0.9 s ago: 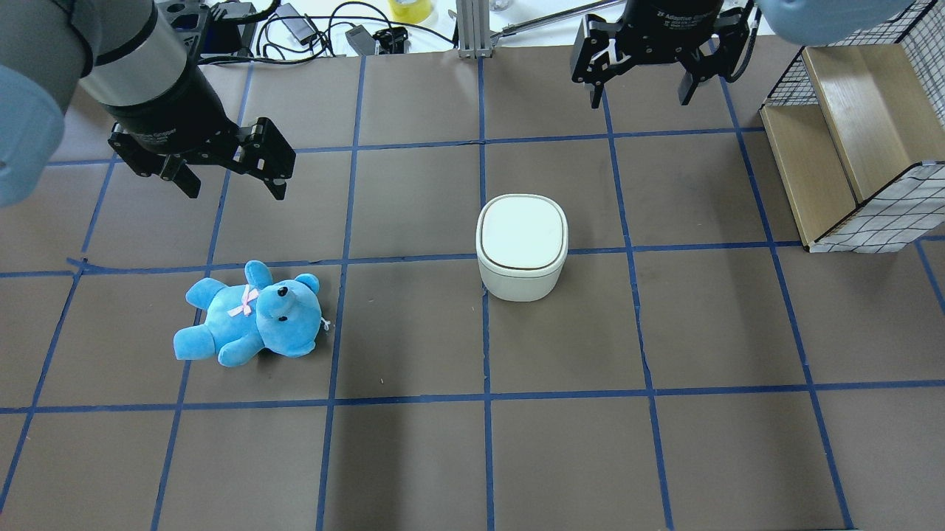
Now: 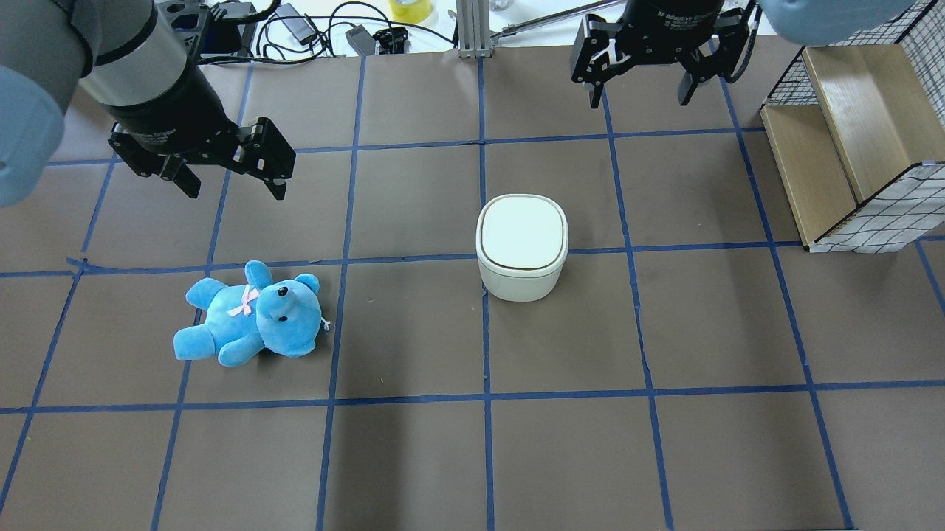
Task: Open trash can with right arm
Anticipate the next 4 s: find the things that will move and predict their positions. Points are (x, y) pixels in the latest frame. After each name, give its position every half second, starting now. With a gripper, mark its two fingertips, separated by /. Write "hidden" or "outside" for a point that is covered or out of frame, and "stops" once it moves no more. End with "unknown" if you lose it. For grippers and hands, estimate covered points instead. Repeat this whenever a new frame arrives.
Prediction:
robot's right gripper: (597, 102)/(679, 100) (597, 103)/(678, 101) (594, 104)/(674, 102) (570, 152)/(592, 153) (556, 218)/(556, 218) (555, 242)/(555, 242) (543, 213)/(570, 213) (539, 140)/(612, 140) (565, 126)/(644, 123)

